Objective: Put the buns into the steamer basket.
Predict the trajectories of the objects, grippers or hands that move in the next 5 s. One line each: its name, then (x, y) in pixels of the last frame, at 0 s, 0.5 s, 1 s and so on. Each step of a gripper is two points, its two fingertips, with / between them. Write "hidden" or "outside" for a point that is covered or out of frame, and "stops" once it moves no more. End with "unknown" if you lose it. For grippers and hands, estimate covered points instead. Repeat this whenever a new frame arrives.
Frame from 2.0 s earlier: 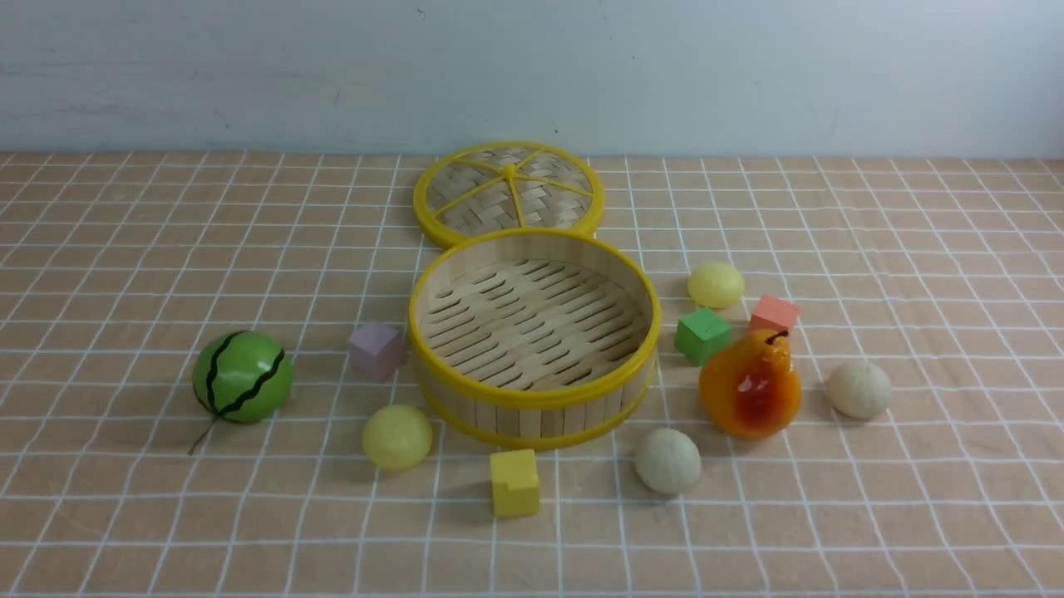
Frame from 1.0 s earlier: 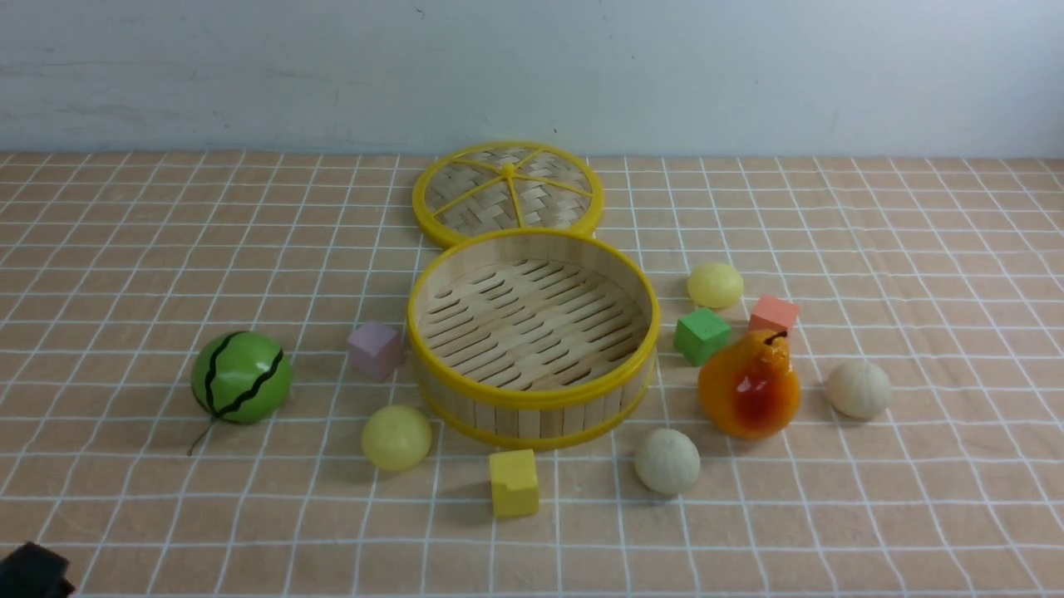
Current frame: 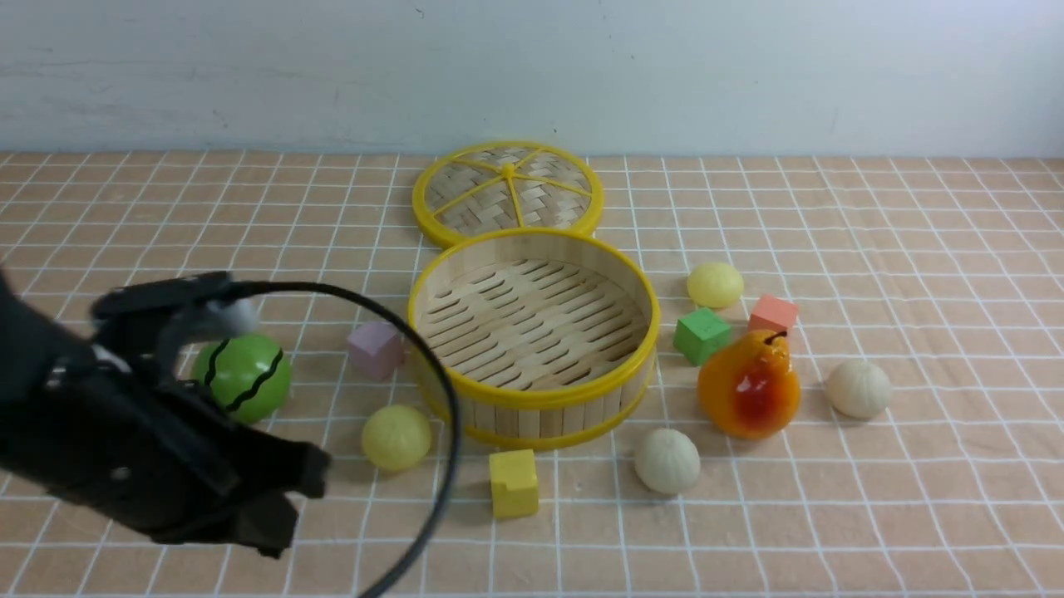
yellow bun: (397, 437) (397, 439) (396, 441) (391, 425) (451, 365) (476, 341) stops
robot's left gripper: (261, 524)/(261, 524) (386, 407)/(403, 411) (392, 416)/(421, 426) (395, 378)/(395, 378) (473, 320)/(488, 325) (430, 233)/(490, 240) (280, 280)/(280, 280) (104, 510)/(104, 510) outside outside outside
robot's right gripper: outside outside outside outside outside outside outside outside outside (898, 488)/(927, 487) (671, 451)/(707, 439)

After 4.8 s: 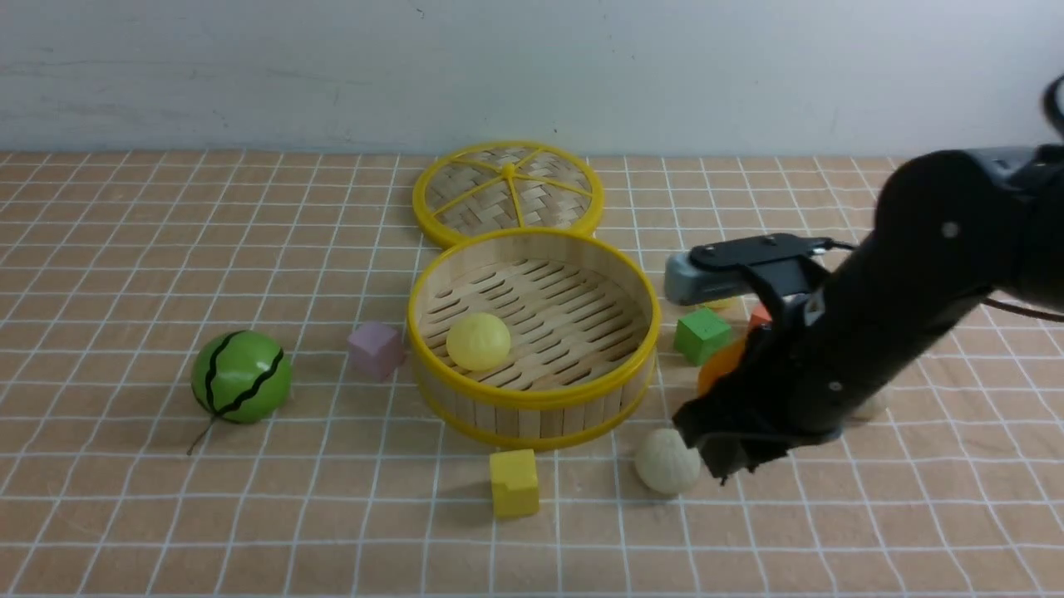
white bun: (667, 460) (671, 460) (675, 460) (630, 372) (582, 336) (571, 351) stops
white bun: (858, 389) (858, 389) (858, 389) (858, 389) (858, 389) (858, 389) (858, 389) (837, 378) (732, 323) (628, 268) (604, 266)
robot's right gripper: (712, 463)/(739, 454) (638, 429)/(677, 417) (645, 437)/(664, 431) (633, 306)/(636, 305) (561, 333)/(590, 326) (705, 245)/(766, 226) (848, 348)/(894, 353) (840, 361)/(878, 363) (866, 333)/(868, 333) (624, 205)/(628, 205) (579, 267)/(619, 263)

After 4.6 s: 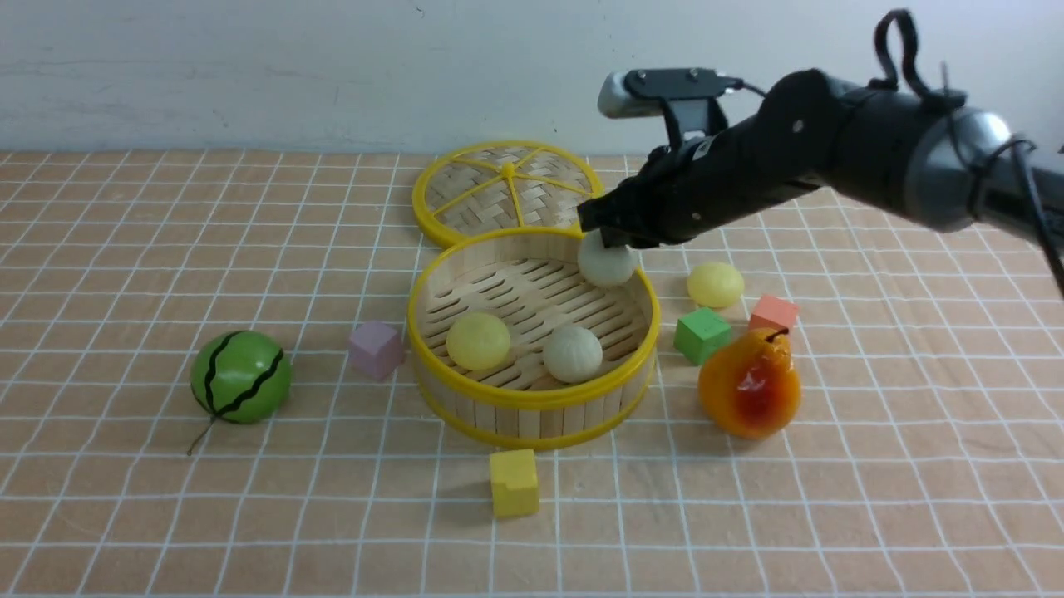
white bun: (607, 257) (603, 269) (600, 280) (597, 291) stops
yellow bun: (715, 284) (715, 284) (715, 284) (715, 284) (711, 282) (686, 269) (535, 244) (515, 301) stops
robot's right gripper: (607, 232)/(613, 232) (576, 254)/(624, 249) (709, 254)/(747, 255) (705, 256)/(740, 256) (700, 265)/(723, 266) (718, 218)/(720, 218) (536, 214)/(540, 214) (488, 272)/(541, 262) (728, 303)/(739, 300) (883, 419)/(883, 419) (1053, 469)/(1053, 469)

